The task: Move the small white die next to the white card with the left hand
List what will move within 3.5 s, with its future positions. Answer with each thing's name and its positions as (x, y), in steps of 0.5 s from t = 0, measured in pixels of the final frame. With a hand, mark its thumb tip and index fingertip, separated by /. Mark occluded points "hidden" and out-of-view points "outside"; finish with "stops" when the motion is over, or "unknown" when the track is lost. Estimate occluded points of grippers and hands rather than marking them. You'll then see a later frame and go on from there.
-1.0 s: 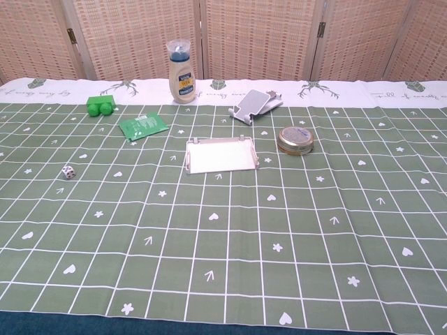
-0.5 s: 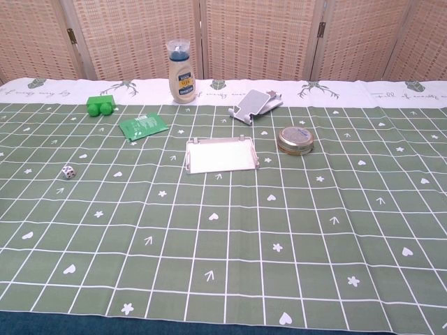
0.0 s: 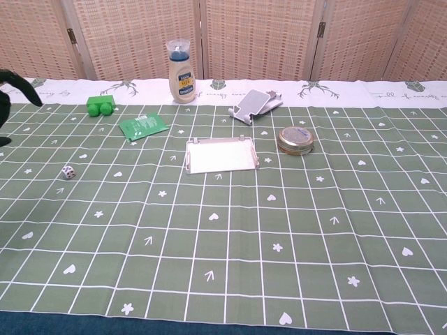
small white die: (68, 172) (68, 172) (68, 172) (68, 172) (68, 172) (69, 167) (100, 117) (166, 161)
left robot hand: (11, 140)/(40, 105) (51, 159)/(75, 134) (63, 172)/(80, 155) (63, 176)/(74, 164) (66, 176)/(72, 165) (68, 172)/(72, 163) (99, 123)/(103, 112) (80, 58)/(94, 37)

